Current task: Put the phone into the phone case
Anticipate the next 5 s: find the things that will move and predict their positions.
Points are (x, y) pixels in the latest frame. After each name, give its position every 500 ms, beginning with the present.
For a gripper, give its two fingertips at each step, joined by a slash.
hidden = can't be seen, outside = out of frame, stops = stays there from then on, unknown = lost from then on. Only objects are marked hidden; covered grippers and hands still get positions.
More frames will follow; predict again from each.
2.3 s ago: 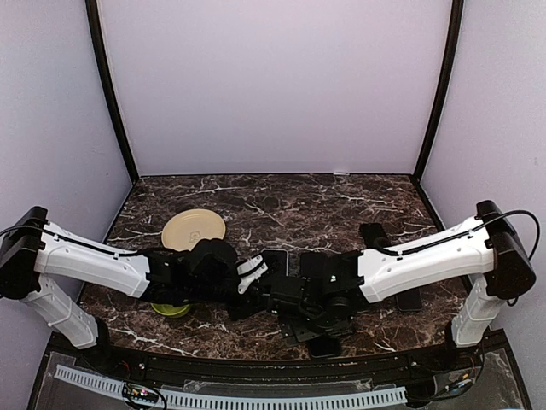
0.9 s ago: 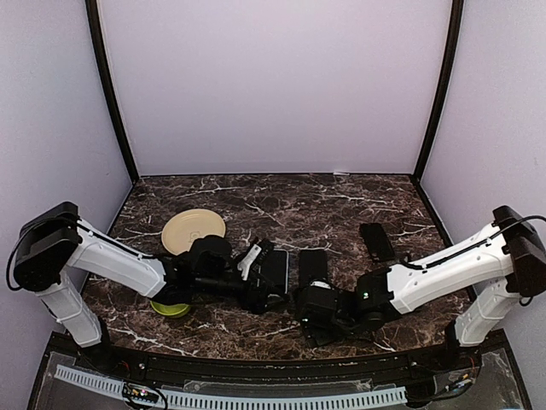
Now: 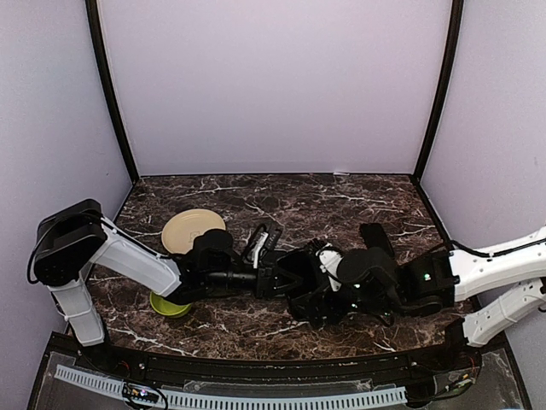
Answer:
black phone: (300, 287) (290, 289) (288, 288) (287, 278) (285, 266) (284, 255) (287, 254) (303, 299) (318, 324) stops
black phone case: (376, 242) (376, 242) hidden hidden hidden (376, 242) (376, 242) (376, 242) (376, 242) (376, 242) (350, 248)
robot's left gripper: (300, 280)/(302, 281) (292, 282)/(291, 286) (292, 282)/(290, 296) (288, 287)/(287, 294) (285, 286)/(285, 290) (285, 278)/(284, 282) (285, 282)/(285, 285) (261, 262)/(273, 286) (257, 270)/(275, 291) (265, 260)/(283, 282) (264, 263)/(281, 285)
robot's right gripper: (293, 302)/(323, 278) (299, 276)/(303, 261) (293, 272)/(293, 269) (298, 249)/(298, 246) (304, 272)/(306, 253) (294, 285)/(294, 282) (297, 276)/(297, 273) (312, 319)/(314, 319) (322, 311)/(347, 320) (370, 239)/(395, 238) (386, 241)/(386, 241)

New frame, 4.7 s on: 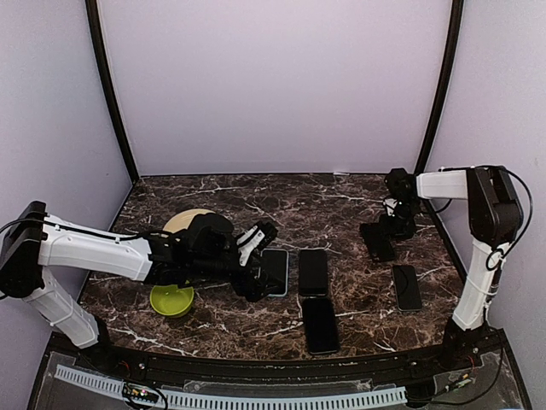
black phone case: (376, 242) (336, 251) (298, 262) (276, 260) (272, 233) (276, 233) (286, 328) (276, 338) stops
robot's left gripper: (264, 262)/(282, 285) (263, 257)/(279, 277) (270, 248)/(281, 266) (270, 262)/(271, 263) (254, 222)/(255, 224) (266, 230)/(268, 248) (235, 259)/(247, 276) (233, 302)/(244, 312) (238, 308)/(248, 321) (241, 310)/(249, 324) (242, 312)/(249, 327)
robot's right gripper: (383, 241)/(396, 240) (381, 243)/(382, 243) (301, 260)/(301, 259) (291, 254)/(304, 225) (289, 247)/(304, 227) (286, 211)/(287, 208) (279, 313)/(280, 312) (266, 299)/(280, 295) (367, 274)/(400, 271) (394, 282)/(425, 287) (390, 282)/(412, 284)

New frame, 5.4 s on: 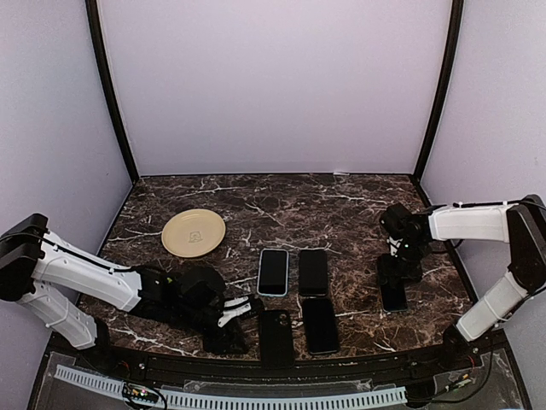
black phone case: (276, 338) (276, 338) (279, 338) (281, 336) (282, 336) (282, 336) (282, 336) (282, 336) (282, 336) (267, 315) (254, 295)
teal-edged phone: (392, 289) (383, 284) (329, 298) (299, 321) (285, 337) (284, 337) (284, 337) (284, 337) (284, 337) (268, 314) (254, 295)
robot's left gripper: (244, 338)/(247, 351) (253, 365)/(253, 376) (268, 363)/(269, 374) (255, 331)/(260, 343) (237, 314)/(246, 326) (233, 308)/(242, 321) (229, 307)/(239, 319) (230, 308)/(239, 320) (229, 307)/(239, 319) (229, 289)/(246, 308) (238, 271)/(247, 281)
robot's right gripper: (379, 282)/(402, 282) (372, 274)/(395, 274) (316, 283)/(343, 281) (290, 304)/(319, 301) (269, 328)/(299, 324) (267, 331)/(296, 326) (263, 337)/(302, 326) (265, 346)/(301, 335) (268, 342)/(297, 332) (254, 315)/(284, 303) (238, 302)/(269, 286)

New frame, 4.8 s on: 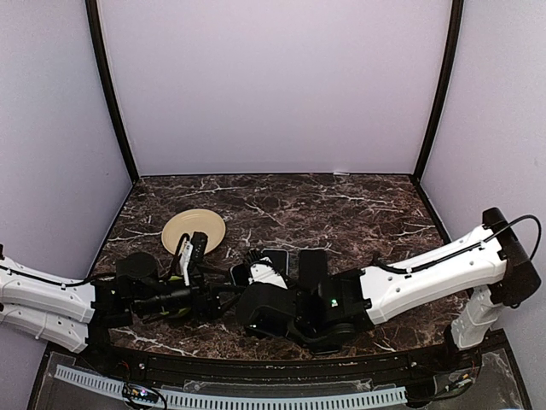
black phone case: (255, 299) (252, 292) (247, 299) (244, 307) (247, 307) (249, 293) (250, 274) (247, 263) (257, 284) (259, 297) (258, 299)
teal-edged phone: (255, 298) (252, 292) (247, 299) (244, 309) (247, 309) (249, 294) (250, 275) (247, 264) (257, 285) (259, 298) (258, 300)
robot's left gripper: (231, 275)/(246, 290) (250, 274)/(253, 280) (249, 289)/(249, 293) (246, 299)/(245, 305) (248, 303)/(247, 309) (251, 291)/(247, 310) (247, 293)/(246, 298) (246, 284)/(245, 288) (251, 304)/(250, 309) (248, 284)/(247, 289) (248, 284)/(248, 288)
robot's right gripper: (239, 306)/(271, 291) (236, 300)/(267, 281) (231, 309)/(262, 275) (249, 296)/(256, 269) (251, 296)/(252, 289) (260, 270)/(261, 263) (258, 289)/(264, 258) (261, 302)/(262, 298) (257, 265)/(259, 253) (252, 280)/(253, 276) (263, 296)/(267, 272)

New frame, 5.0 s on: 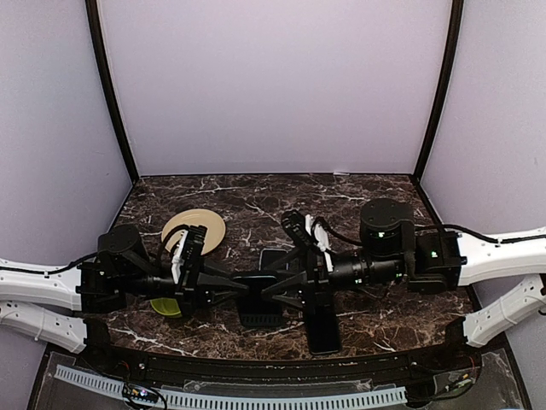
black phone case: (258, 299) (259, 305) (263, 299) (260, 277) (264, 295) (268, 314) (271, 326) (274, 327) (272, 328) stops
teal-edged phone: (258, 300) (259, 306) (263, 299) (260, 277) (264, 295) (268, 314) (271, 326) (274, 327) (272, 328) stops
robot's left gripper: (248, 283)/(247, 288) (245, 274)/(243, 292) (245, 274)/(245, 278) (249, 293)/(248, 299) (248, 292)/(248, 295) (231, 286)/(242, 294) (226, 310)/(238, 318) (244, 321)/(255, 332) (245, 321)/(256, 332) (235, 254)/(252, 266) (132, 202)/(165, 204)
robot's right gripper: (262, 296)/(266, 274) (262, 296)/(263, 291) (266, 290)/(267, 286) (266, 262)/(267, 259) (260, 285)/(262, 280) (269, 312)/(270, 311) (273, 332)/(279, 333) (277, 332)/(290, 330) (282, 345)/(289, 343) (276, 258)/(310, 251) (409, 196)/(437, 202)

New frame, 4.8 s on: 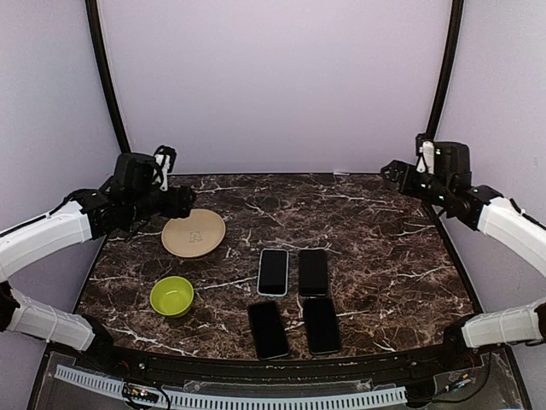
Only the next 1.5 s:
robot's left gripper: (168, 193)/(194, 196) (123, 224)/(155, 224) (119, 225)/(149, 225) (121, 220)/(150, 221)
robot's right gripper: (380, 172)/(408, 179) (420, 223)/(447, 229) (420, 226)/(447, 231) (416, 210)/(443, 213)

